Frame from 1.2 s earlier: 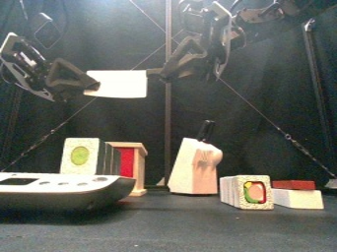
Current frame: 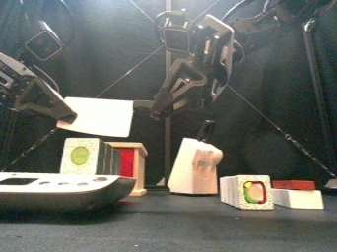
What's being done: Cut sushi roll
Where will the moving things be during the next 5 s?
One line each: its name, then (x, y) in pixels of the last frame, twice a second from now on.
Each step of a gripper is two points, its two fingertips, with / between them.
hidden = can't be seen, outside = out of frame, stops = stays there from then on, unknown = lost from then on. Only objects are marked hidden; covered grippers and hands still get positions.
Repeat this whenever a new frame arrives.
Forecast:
toy cleaver with white blade: (104, 116) (105, 121) (104, 126) (104, 127) stops
left gripper: (77, 116)/(74, 120) (77, 120)/(74, 124) (76, 126)/(73, 129) (77, 127)/(74, 131) (77, 128)/(74, 132) (77, 129)/(74, 132) (77, 129)/(74, 133) (75, 127)/(72, 131) (75, 128)/(72, 132) (76, 131)/(73, 134) (76, 131)/(73, 135)
right gripper: (154, 113)/(157, 116) (154, 118)/(158, 121) (153, 124)/(157, 127) stops

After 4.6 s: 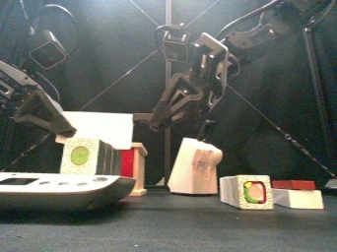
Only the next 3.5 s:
toy cleaver with white blade: (104, 129) (103, 128) (103, 129) (103, 132) (103, 144) (102, 155) stops
left gripper: (76, 131)/(73, 134) (76, 132)/(73, 135) (75, 133)/(72, 136) (74, 136)/(71, 140) (72, 147)/(69, 150) (69, 158)/(66, 161) (67, 162)/(64, 165) (69, 162)/(66, 165)
right gripper: (152, 126)/(155, 129) (151, 124)/(155, 127) (151, 123)/(154, 126) (151, 126)/(155, 129) (152, 140)/(156, 142) (152, 151)/(156, 154) stops

